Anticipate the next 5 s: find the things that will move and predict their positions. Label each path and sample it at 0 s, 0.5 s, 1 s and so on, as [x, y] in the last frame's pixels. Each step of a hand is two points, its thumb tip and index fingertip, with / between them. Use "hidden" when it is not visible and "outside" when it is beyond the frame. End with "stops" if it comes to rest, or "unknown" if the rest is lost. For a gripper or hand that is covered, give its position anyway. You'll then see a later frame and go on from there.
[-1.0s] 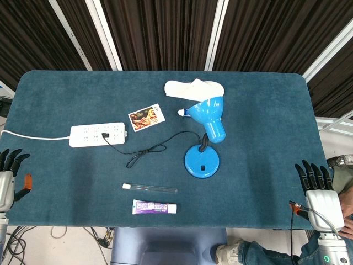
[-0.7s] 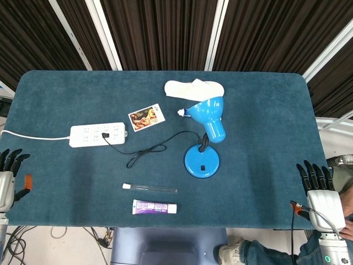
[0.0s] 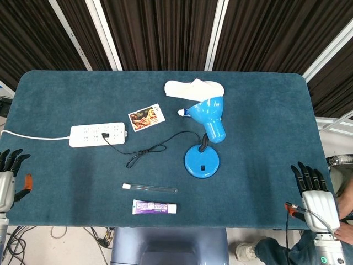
right robot hand: [285, 204]/[292, 166] [253, 205]/[248, 168] [230, 201]/[221, 166] [219, 200]/[207, 167] [215, 200]/[203, 167] [214, 200]/[202, 167] [214, 201]/[202, 168] [214, 201]/[202, 168] [214, 202]/[202, 168] [233, 195]/[226, 162] [272, 199]/[274, 161]

